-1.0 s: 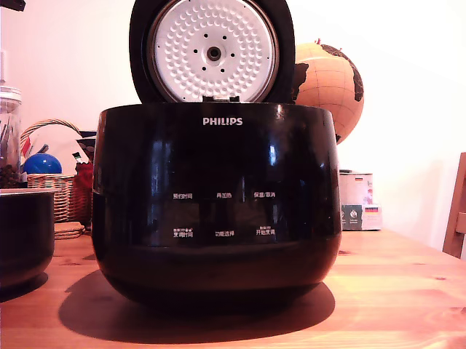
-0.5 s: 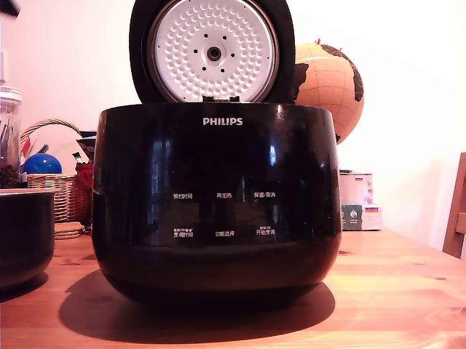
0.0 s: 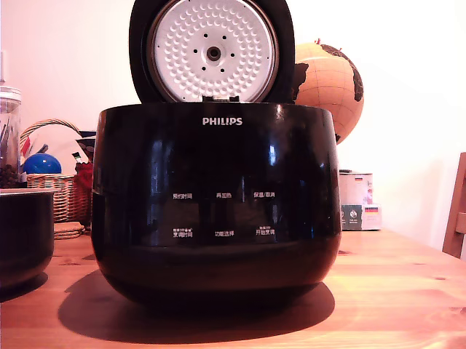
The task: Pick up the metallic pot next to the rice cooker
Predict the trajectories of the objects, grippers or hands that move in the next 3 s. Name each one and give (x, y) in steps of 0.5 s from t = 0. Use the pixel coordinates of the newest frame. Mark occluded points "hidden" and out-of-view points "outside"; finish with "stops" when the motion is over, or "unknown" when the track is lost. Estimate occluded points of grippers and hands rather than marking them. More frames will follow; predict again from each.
dark metallic pot: (22, 237) (22, 237) (22, 237) (22, 237) (20, 238) (15, 189) (12, 151)

